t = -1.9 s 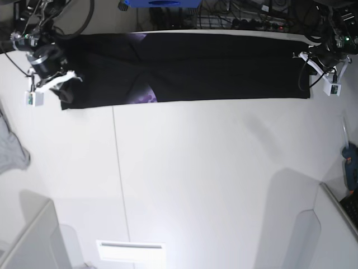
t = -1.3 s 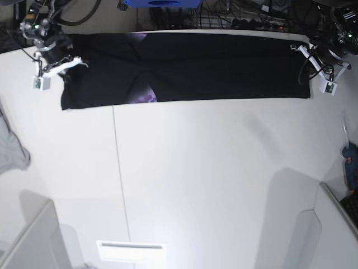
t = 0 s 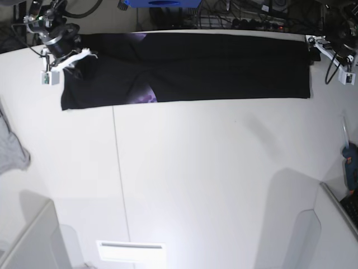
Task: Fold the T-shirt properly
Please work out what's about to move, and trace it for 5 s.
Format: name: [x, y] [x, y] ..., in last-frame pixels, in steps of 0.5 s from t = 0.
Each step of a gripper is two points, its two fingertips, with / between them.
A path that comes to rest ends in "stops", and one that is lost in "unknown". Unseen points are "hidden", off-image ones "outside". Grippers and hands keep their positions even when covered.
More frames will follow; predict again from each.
black T-shirt with sun print: [183, 69] [183, 69] [183, 69] [195, 69] [204, 69] [187, 69] [179, 68] [175, 68] stops
robot's left gripper: [337, 66]/[309, 63] [323, 72]/[296, 68] [312, 71]/[287, 68] [299, 70]/[298, 70] [323, 83]/[321, 83] [282, 79]/[280, 78] [238, 72]/[236, 70] [215, 69]/[213, 67] [213, 71]/[211, 70] [212, 71]/[210, 70] [212, 75]/[210, 74]

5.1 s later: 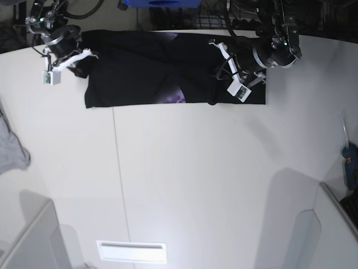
black T-shirt with sun print: [174, 68] [174, 68] [174, 68] [174, 68] [173, 68] [173, 68] [173, 68] [173, 68] [173, 68] [170, 74] [166, 79]
robot's left gripper: [212, 75]/[210, 73] [212, 73]/[211, 72] [212, 73]/[210, 71] [207, 70]/[205, 69] [207, 74]/[194, 63] [203, 85]/[190, 74] [291, 83]/[291, 83] [303, 69]/[303, 69] [272, 67]/[272, 67] [256, 70]/[256, 70] [244, 82]/[244, 82]
robot's right gripper: [82, 80]/[82, 80] [82, 82]/[82, 82] [82, 82]/[82, 82] [82, 82]/[82, 82] [82, 82]/[82, 82] [80, 83]/[80, 83] [94, 86]/[79, 83] [96, 85]/[82, 81] [108, 81]/[94, 78] [100, 80]/[98, 80] [86, 93]/[84, 93]

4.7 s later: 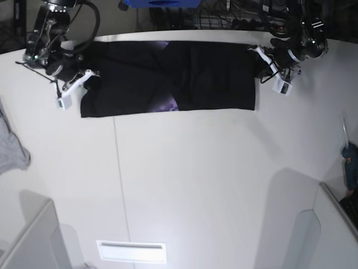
black T-shirt with sun print: [167, 78] [165, 80] [163, 81] [162, 85] [148, 95] [143, 101] [145, 100] [149, 98] [152, 98] [155, 97] [157, 97]
robot's left gripper: [253, 77]/[253, 77] [246, 82]/[246, 82] [238, 78]/[238, 78] [224, 78]/[224, 78] [201, 91]/[201, 91] [190, 100]/[190, 100] [180, 95]/[180, 95] [181, 93]/[181, 93] [182, 93]/[182, 93] stops
robot's right gripper: [94, 89]/[92, 89] [84, 93]/[82, 93] [97, 100]/[95, 100] [131, 103]/[129, 103] [105, 116]/[104, 116] [107, 124]/[105, 124] [124, 119]/[123, 119] [146, 118]/[144, 118] [163, 112]/[162, 112] stops

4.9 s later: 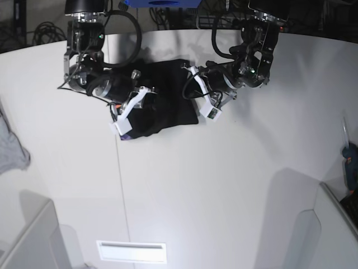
black T-shirt with sun print: [157, 97] [157, 97] [158, 96] [158, 96] [158, 96] [158, 96] [158, 96] [158, 96] [159, 93] [161, 91] [166, 90]
robot's left gripper: [184, 93]/[184, 93] [197, 90]/[197, 90] [225, 84]/[225, 84] [245, 79]/[244, 79] [258, 80]/[258, 80] [259, 81]/[259, 81] [279, 85]/[279, 85] [288, 82]/[288, 82] [296, 83]/[296, 83] stops
robot's right gripper: [163, 111]/[162, 111] [163, 113]/[162, 113] [167, 116]/[165, 116] [170, 114]/[169, 113] [177, 110]/[168, 109] [205, 105]/[194, 108] [178, 127]/[178, 128] [128, 127]/[128, 127] [132, 119]/[131, 119] [155, 106]/[155, 106] [189, 102]/[189, 102]

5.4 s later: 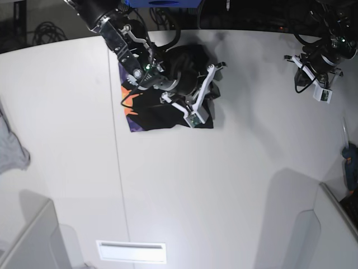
black T-shirt with sun print: [167, 89] [168, 89] [168, 89] [168, 89] [168, 89] [168, 89] [167, 88] [167, 87] [172, 85] [179, 81] [177, 79]
robot's left gripper: [296, 84]/[296, 84] [297, 85]/[297, 85] [271, 86]/[271, 86] [238, 99]/[217, 86] [216, 90]/[194, 80] [206, 98]/[185, 92] [192, 96]/[178, 94] [186, 94]/[183, 93] [190, 98]/[187, 95] [190, 105]/[189, 101] [184, 109]/[184, 104]
robot's right gripper: [216, 100]/[215, 100] [193, 97]/[193, 97] [209, 96]/[209, 96] [146, 112]/[145, 112] [122, 107]/[122, 107] [113, 108]/[112, 108] [111, 110]/[111, 110] [89, 110]/[89, 110] [79, 101]/[79, 101] [91, 84]/[91, 84] [100, 71]/[99, 71]

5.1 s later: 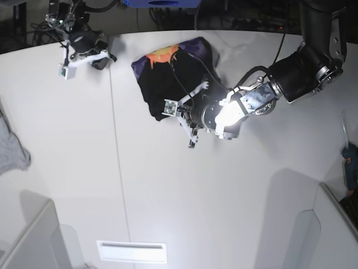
black T-shirt with sun print: [176, 79] [164, 89] [163, 89] [158, 87] [153, 86] [151, 88] [151, 94] stops
robot's left gripper: [183, 110]/[184, 105] [168, 115]/[169, 110] [163, 115]/[165, 111] [148, 112]/[150, 107] [147, 109]/[149, 105] [144, 116]/[148, 108] [134, 140]/[142, 122] [147, 179]/[147, 179] [212, 126]/[212, 126] [235, 47]/[235, 47] outside
robot's right gripper: [100, 71]/[100, 71] [103, 70]/[103, 70] [103, 76]/[102, 75] [103, 77]/[103, 77] [104, 74]/[104, 74] [104, 75]/[104, 75] [104, 74]/[104, 74] [96, 67]/[95, 67] [79, 50]/[79, 50] [71, 23]/[71, 23] outside

